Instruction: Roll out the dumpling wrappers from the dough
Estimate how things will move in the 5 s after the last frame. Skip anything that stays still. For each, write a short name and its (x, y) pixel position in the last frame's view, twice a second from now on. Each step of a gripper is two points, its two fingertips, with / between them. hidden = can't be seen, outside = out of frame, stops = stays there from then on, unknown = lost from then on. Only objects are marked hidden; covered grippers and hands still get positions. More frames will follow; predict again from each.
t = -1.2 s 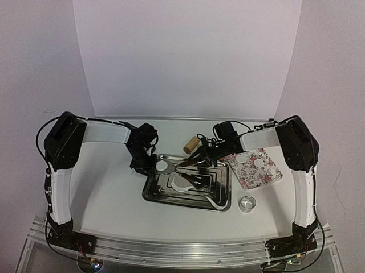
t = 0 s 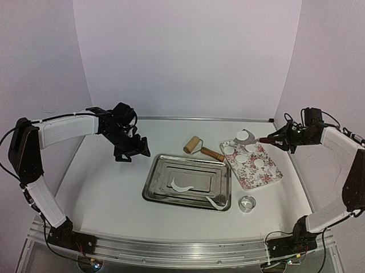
metal spatula with wooden handle: (253, 139) (259, 162) (262, 168) (261, 160) (260, 158) (261, 156) (258, 147) (220, 141) (183, 139) (170, 143) (169, 145)
round white dumpling wrapper: (242, 135) (250, 162) (254, 172) (254, 164) (254, 162) (252, 167) stops
left gripper: (131, 161)/(150, 156) (132, 162)/(151, 158) (131, 165)/(150, 162) (132, 165)/(150, 162) (131, 167)/(150, 164) (129, 167)/(148, 164) (126, 164)/(146, 160) (124, 160)/(144, 154) (123, 157)/(144, 151) (123, 157)/(143, 151) (120, 156)/(141, 149)
right gripper: (267, 136)/(270, 143) (272, 155)/(276, 160) (270, 156)/(275, 160) (266, 147)/(271, 149) (263, 145)/(269, 145) (261, 145)/(268, 145) (259, 137)/(265, 137) (229, 130)/(235, 133) (195, 130)/(201, 135) (180, 135)/(185, 140) (179, 136)/(190, 142)

